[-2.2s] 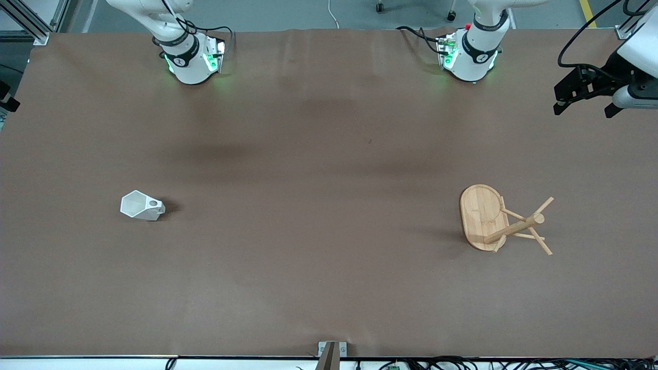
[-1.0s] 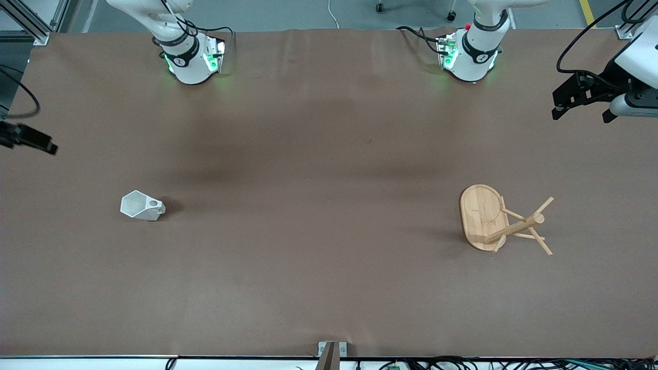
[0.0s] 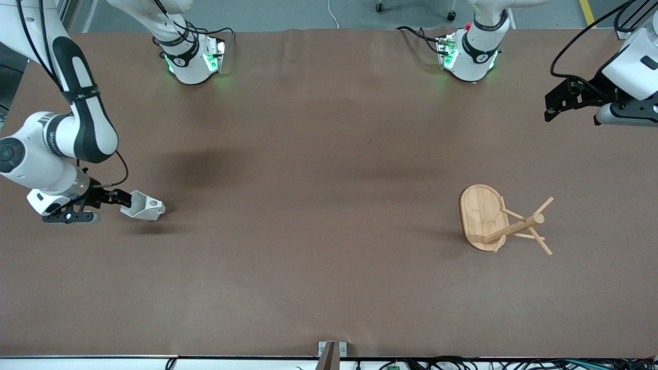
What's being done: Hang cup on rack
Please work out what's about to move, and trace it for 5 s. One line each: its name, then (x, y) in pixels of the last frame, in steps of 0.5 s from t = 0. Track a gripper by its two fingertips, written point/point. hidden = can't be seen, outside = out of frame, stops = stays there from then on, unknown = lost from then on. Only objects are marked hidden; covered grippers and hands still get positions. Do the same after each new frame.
white faceted cup: (142, 206) (142, 206) (142, 206) (142, 206) (149, 197) (203, 176) (257, 152) (283, 139) (296, 134) stops
robot's left gripper: (548, 118)/(593, 121) (550, 115)/(595, 117) (550, 115)/(596, 118) (547, 121)/(594, 125) (502, 111)/(545, 123) (404, 89)/(438, 112) (322, 67)/(349, 99) (304, 78)/(324, 113) (292, 98)/(309, 133) (296, 105)/(310, 140) (301, 111)/(312, 146)
robot's right gripper: (99, 205)/(127, 204) (112, 209)/(134, 208) (122, 210)/(132, 210) (128, 210)/(130, 210) (127, 206)/(128, 206) (200, 182)/(201, 181) (260, 154)/(261, 154) (285, 139)/(286, 139) (296, 137)/(296, 136) stops

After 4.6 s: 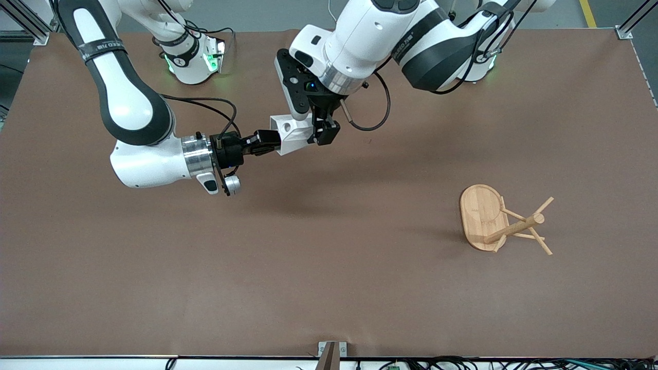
white faceted cup: (297, 134) (295, 132) (294, 132) (295, 132) (296, 134) (342, 163) (391, 193) (422, 200) (453, 207) (478, 212) (483, 213)
robot's left gripper: (298, 105)/(310, 141) (301, 111)/(312, 146) (302, 116)/(311, 143) (303, 117)/(311, 144) (305, 120)/(312, 147) (323, 130)/(339, 154) (387, 171)/(413, 187) (433, 201)/(459, 211) (446, 194)/(471, 204) (469, 192)/(493, 202) (478, 193)/(503, 204)
robot's right gripper: (297, 136)/(297, 135) (295, 136)/(295, 135) (294, 135)/(294, 134) (293, 135)/(295, 131) (266, 151)/(274, 140) (205, 170)/(220, 166) (78, 180)/(112, 183) (10, 136)/(50, 143) outside/(25, 121) outside/(30, 125) outside/(29, 127)

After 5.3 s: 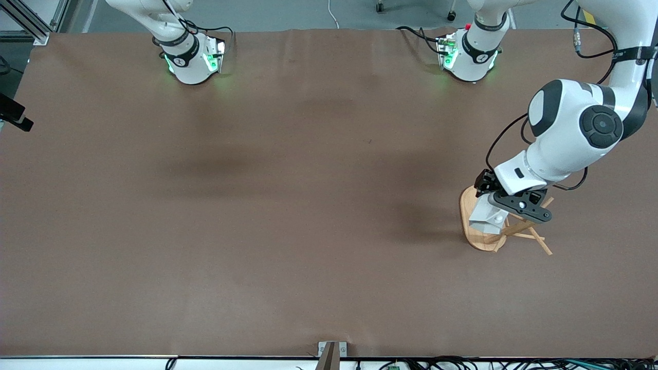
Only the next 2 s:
white faceted cup: (488, 215) (496, 217) (503, 228) stops
robot's left gripper: (480, 195)/(504, 205) (485, 197)/(509, 206) (489, 197)/(522, 207) (516, 171)/(556, 173) (551, 145)/(596, 150)

